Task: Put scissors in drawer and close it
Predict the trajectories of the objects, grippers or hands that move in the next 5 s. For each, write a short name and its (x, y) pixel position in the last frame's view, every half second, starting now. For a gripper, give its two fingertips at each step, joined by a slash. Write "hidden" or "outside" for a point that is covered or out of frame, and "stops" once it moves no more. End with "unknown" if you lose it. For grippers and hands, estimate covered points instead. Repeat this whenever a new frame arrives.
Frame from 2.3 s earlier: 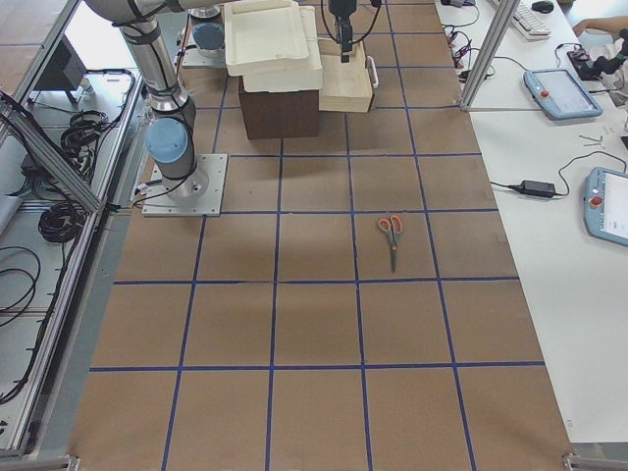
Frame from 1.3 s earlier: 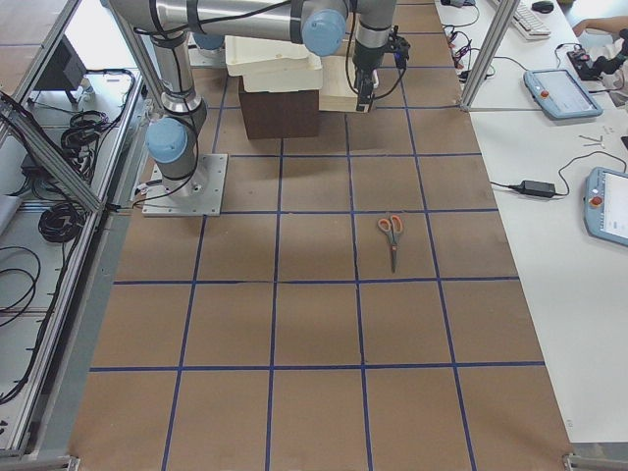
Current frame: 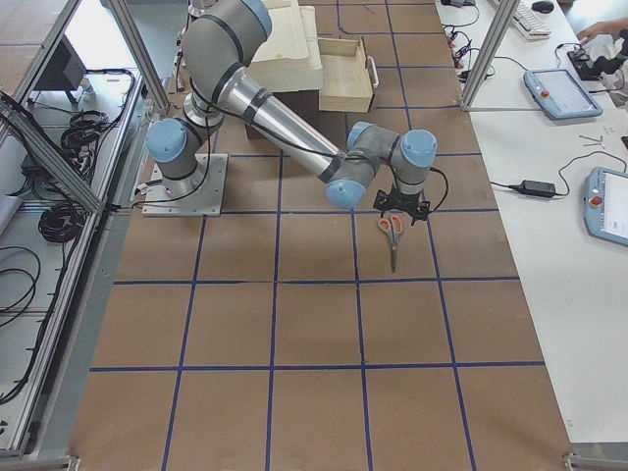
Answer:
orange-handled scissors: (391, 238) (391, 238) (391, 238) (392, 238) (396, 233) (400, 227) (404, 199) (401, 133) (380, 81) (364, 51) (355, 55)
robot's right gripper: (384, 217)/(412, 224) (382, 234)/(410, 234) (378, 240)/(405, 239) (379, 244)/(404, 242) (384, 245)/(401, 244) (391, 243)/(400, 244) (404, 212)/(414, 212) (402, 136)/(411, 136) (381, 74)/(389, 74) (356, 55)/(363, 54) (346, 61)/(353, 61)

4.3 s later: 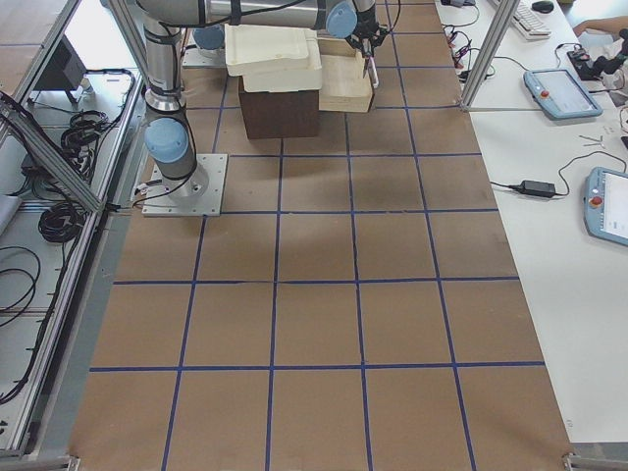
orange-handled scissors: (367, 49) (358, 54) (349, 58) (344, 64) (343, 67) (341, 69) stops
robot's left gripper: outside outside outside outside outside outside outside outside outside outside/(375, 7) (375, 19)/(379, 25)
robot's right gripper: (364, 57)/(372, 56) (348, 58)/(356, 58) (343, 63)/(351, 62) (342, 68)/(349, 68) (339, 70)/(346, 70) (338, 71)/(345, 71) (337, 72)/(344, 72) (335, 67)/(349, 67) (351, 54)/(375, 56) (360, 68)/(385, 77) (351, 73)/(367, 91)

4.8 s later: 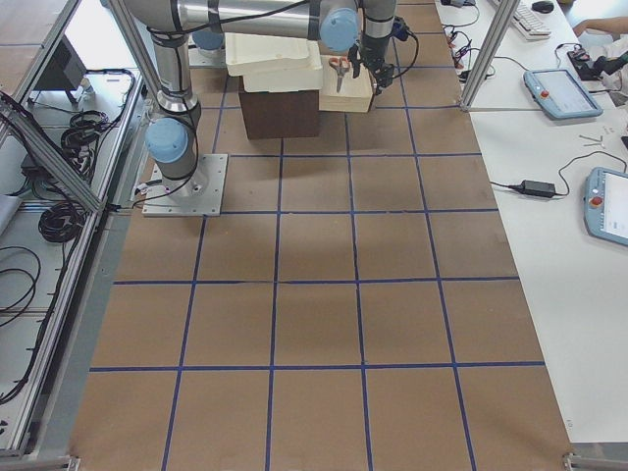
orange-handled scissors: (339, 72) (339, 72) (339, 72) (339, 72) (338, 72) (337, 71) (335, 70) (332, 69) (327, 69) (322, 69) hidden
wooden drawer with white handle: (345, 76) (345, 76) (345, 76) (345, 75) (345, 75) (344, 75) (342, 74) (338, 73) (333, 73) (326, 73) (321, 73)
robot's left gripper: (375, 16)/(379, 22) (372, 30)/(377, 36) (371, 38)/(377, 43) (364, 43)/(371, 48) (359, 44)/(368, 49) (352, 43)/(362, 48) (349, 42)/(359, 48) (346, 40)/(356, 46) (341, 37)/(351, 43) (336, 35)/(346, 41) (331, 34)/(341, 41)
robot's right gripper: (356, 77)/(376, 93) (344, 59)/(351, 79) (340, 60)/(344, 79) (344, 57)/(347, 78) (342, 60)/(344, 81) (348, 53)/(350, 75) (349, 54)/(352, 75) (349, 56)/(352, 77) stops

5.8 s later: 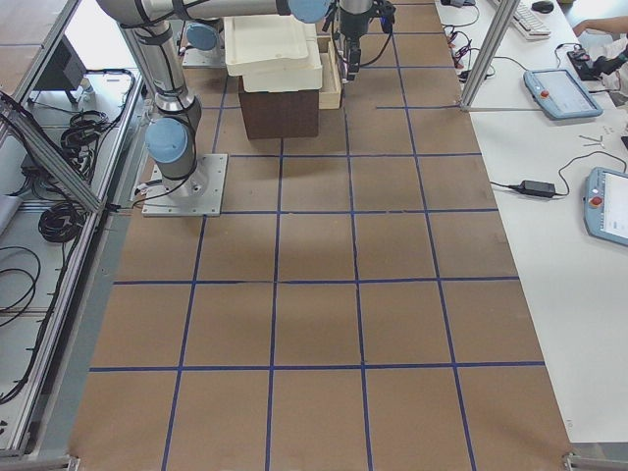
wooden drawer with white handle: (315, 74) (315, 74) (314, 74) (313, 74) (312, 74) (310, 74) (307, 74) (302, 74) stops
robot's left gripper: (324, 33)/(334, 41) (328, 33)/(338, 40) (335, 36)/(345, 43) (328, 39)/(337, 46) (324, 38)/(334, 46) (322, 38)/(332, 45) (319, 37)/(329, 45) (313, 34)/(322, 42) (309, 33)/(319, 42) stops

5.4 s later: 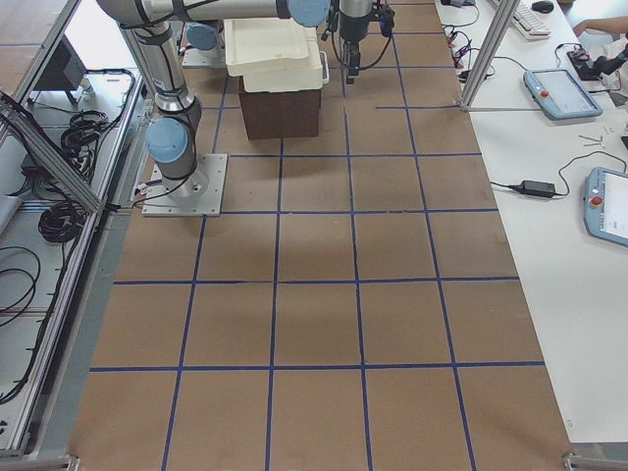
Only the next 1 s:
robot's left gripper: (313, 33)/(322, 41) (343, 18)/(349, 28) outside/(350, 0)

